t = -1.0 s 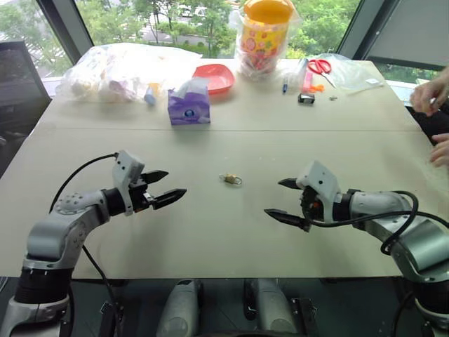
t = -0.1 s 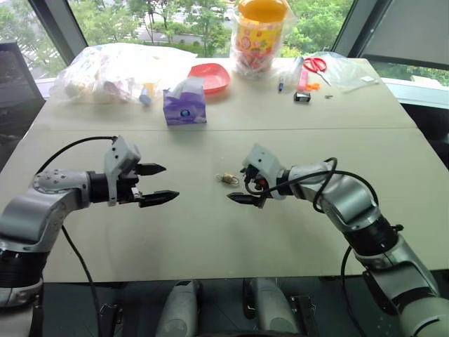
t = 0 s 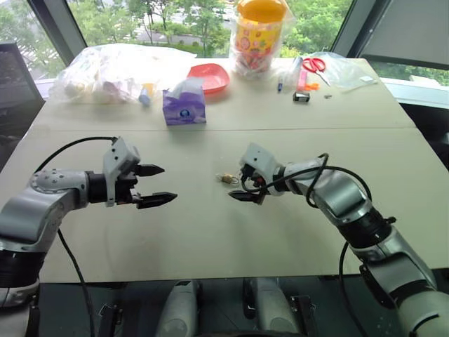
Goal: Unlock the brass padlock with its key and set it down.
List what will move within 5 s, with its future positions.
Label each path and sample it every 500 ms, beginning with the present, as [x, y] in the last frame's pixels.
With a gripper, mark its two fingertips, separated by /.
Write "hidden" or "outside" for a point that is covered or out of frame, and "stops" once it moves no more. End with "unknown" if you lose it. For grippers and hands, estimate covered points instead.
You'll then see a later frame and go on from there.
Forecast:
brass padlock: [231, 180] [229, 181] [228, 174] [230, 146] [229, 139] [228, 142] [230, 147] [225, 149] [227, 147] [225, 146] [220, 147]
small silver key: [220, 177] [218, 179] [217, 173] [220, 145] [217, 138] [217, 140] [220, 146] [214, 147] [216, 145] hidden hidden
left gripper: [165, 170]/[178, 195] [170, 176]/[184, 200] [178, 170]/[193, 192] [199, 138]/[210, 148] [214, 135]/[218, 140] [218, 138]/[220, 141] [220, 145]/[223, 147] [211, 150]/[213, 154] [217, 138]/[220, 146] [227, 141]/[228, 145] [219, 143]/[221, 147]
right gripper: [239, 171]/[228, 194] [230, 173]/[221, 188] [224, 170]/[219, 177] [224, 139]/[223, 151] [221, 131]/[221, 144] [221, 133]/[220, 146] [223, 139]/[222, 151] [218, 142]/[217, 154] [219, 138]/[218, 151] [220, 138]/[218, 151] [243, 126]/[234, 150]

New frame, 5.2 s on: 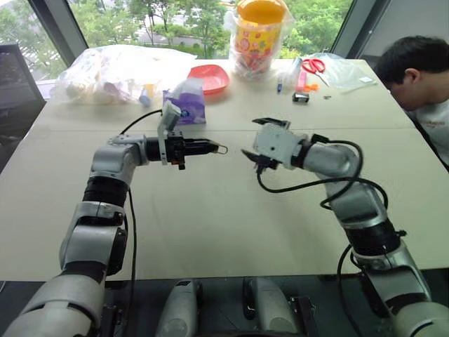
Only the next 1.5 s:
brass padlock: [217, 147] [223, 144] [227, 147] [227, 148]
left gripper: [216, 143]/[219, 147] [223, 140]/[225, 144] [226, 142]/[228, 147] [227, 142]/[229, 147]
right gripper: [252, 121]/[241, 150] [238, 140]/[235, 146] [232, 145]/[231, 148] [239, 152]/[238, 154]

